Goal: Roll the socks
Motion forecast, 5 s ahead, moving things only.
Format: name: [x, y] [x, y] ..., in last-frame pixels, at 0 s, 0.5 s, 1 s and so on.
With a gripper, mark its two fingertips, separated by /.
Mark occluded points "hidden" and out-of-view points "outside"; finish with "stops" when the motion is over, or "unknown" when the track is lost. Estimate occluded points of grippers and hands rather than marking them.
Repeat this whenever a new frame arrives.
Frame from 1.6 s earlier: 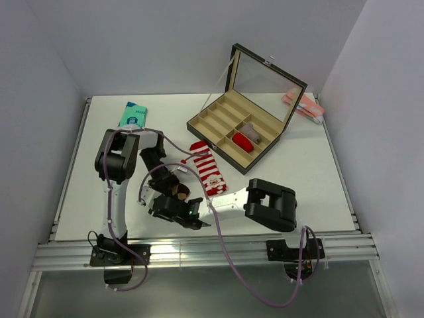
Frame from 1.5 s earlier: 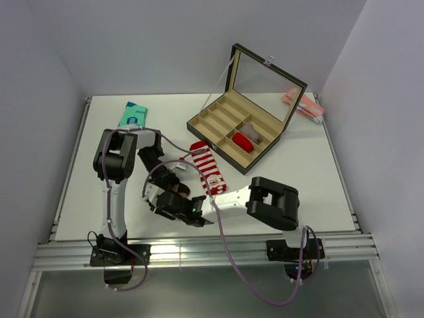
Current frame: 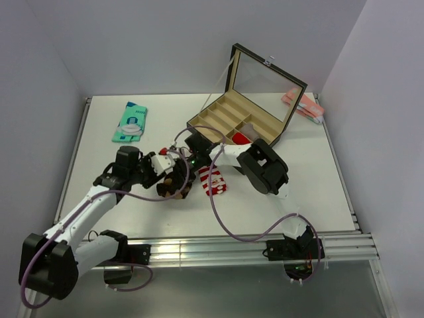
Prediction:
brown argyle sock: [175, 187] [177, 185] [178, 183] [180, 181] stops
robot's left gripper: [154, 167]/[160, 176] [164, 181]/[168, 195] [172, 189]/[173, 204] [176, 184]/[178, 190] [178, 187]/[178, 187] [177, 184]/[178, 194] [176, 182]/[177, 195] [176, 176]/[178, 189] [170, 175]/[173, 190] [173, 182]/[175, 197] [175, 178]/[177, 193]
robot's right gripper: [172, 191]/[174, 191] [173, 190]/[176, 191] [174, 190]/[176, 191] [177, 186]/[180, 187] [178, 184]/[182, 185] [179, 185]/[182, 185] [178, 185]/[181, 185] [179, 184]/[182, 184] [179, 187]/[182, 187] stops

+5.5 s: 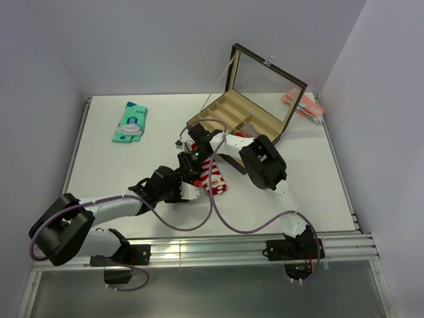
brown argyle sock: hidden hidden hidden hidden [182, 191] [174, 208] [165, 217] [158, 223] [158, 223] hidden hidden
robot's left gripper: [177, 177]/[179, 191] [178, 187]/[178, 187] [179, 187]/[179, 188] [176, 193]/[176, 193] [174, 195]/[174, 195] [169, 209]/[169, 209] [156, 226]/[156, 226] stops
robot's right gripper: [180, 186]/[183, 186] [181, 185]/[184, 185] [185, 178]/[191, 178] [202, 163]/[209, 164] [222, 162]/[228, 163] [196, 200]/[203, 194] [173, 214]/[180, 205] [166, 231]/[172, 218] [160, 236]/[167, 221] [159, 235]/[166, 220] [159, 230]/[163, 222]

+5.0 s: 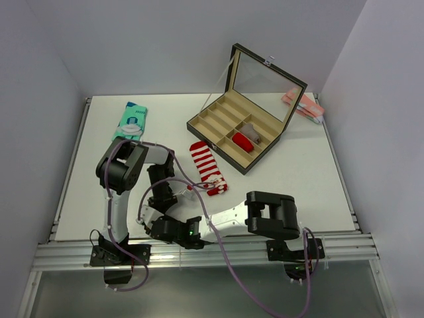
robot's left gripper: [156, 225]/[157, 226] [166, 200]/[168, 203] [161, 162]/[164, 165] [148, 153]/[153, 159] [161, 177]/[164, 190] [169, 177]/[172, 193] [176, 183]/[177, 200] [178, 180]/[179, 195] [181, 180]/[182, 189] [185, 180]/[186, 188] [184, 180]/[185, 187]
robot's right gripper: [159, 230]/[163, 222] [167, 216]/[171, 209] [173, 211]/[178, 205] [181, 198]/[186, 193] [180, 195]/[184, 191] [180, 193]/[185, 190] [180, 192]/[185, 190] [181, 192]/[185, 190] [183, 190]/[187, 188] [187, 188]/[193, 186] [196, 173]/[204, 171]

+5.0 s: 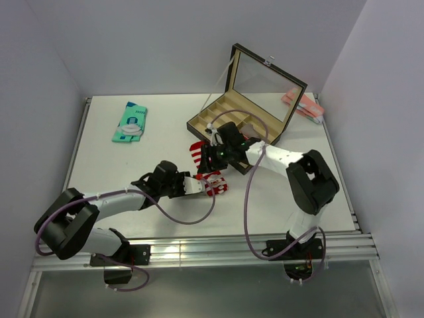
brown argyle sock: hidden [195, 172] [197, 161] [198, 154] [208, 148] hidden [231, 148] [235, 151] [236, 153] stops
robot's left gripper: [184, 180]/[185, 187] [185, 168]/[187, 174] [184, 161]/[187, 168] [184, 156]/[188, 161] [193, 144]/[197, 149] [217, 143]/[219, 150] [232, 142]/[232, 149] [235, 147]/[234, 154] stops
robot's right gripper: [198, 172]/[207, 171] [207, 161]/[216, 161] [203, 158]/[211, 160] [200, 154]/[211, 160] [224, 148]/[235, 157] [253, 149]/[262, 159] [268, 157]/[276, 168] [269, 160]/[278, 171] [258, 146]/[270, 156] [245, 151]/[255, 157] [237, 152]/[246, 157]

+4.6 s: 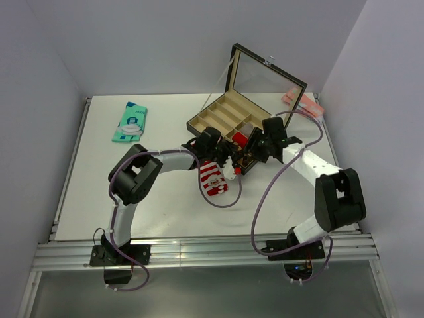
robot's left gripper: [237, 149]/[234, 154] [237, 149]/[234, 154] [236, 147]/[234, 153] [236, 145]/[234, 152] [235, 143]/[232, 152] [229, 139]/[226, 149] [222, 122]/[221, 133] [205, 124]/[208, 133] [193, 137]/[197, 144] [203, 163]/[208, 176] [213, 184]/[216, 196]
robot's right gripper: [242, 151]/[251, 157] [236, 152]/[245, 156] [239, 153]/[240, 153] [240, 153]/[241, 154] [239, 155]/[240, 155] [238, 155]/[239, 155] [236, 154]/[238, 155] [234, 154]/[243, 157] [236, 148]/[247, 152] [245, 149]/[256, 153] [249, 153]/[259, 158]

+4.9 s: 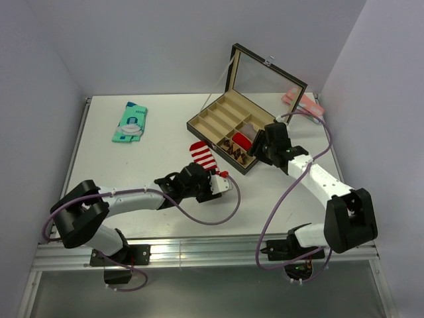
red and white striped sock: [208, 168] [208, 168] [208, 168] [207, 170] [198, 178] [195, 178] stops
robot's left gripper: [212, 180]/[215, 192] [215, 186]/[217, 197] [216, 190]/[216, 193] [210, 194]/[210, 194] [191, 201]/[191, 201] [188, 201]/[188, 201] [187, 201]/[187, 201] [187, 201]/[187, 201] [186, 199]/[186, 199] [180, 174]/[180, 175] [176, 173]/[178, 178]
robot's right gripper: [248, 152]/[259, 157] [249, 154]/[260, 159] [250, 155]/[260, 159] [249, 156]/[256, 159] [223, 172]/[231, 172] [199, 198]/[207, 193] [188, 201]/[196, 194] [187, 204]/[194, 197] [188, 201]/[189, 200] stops

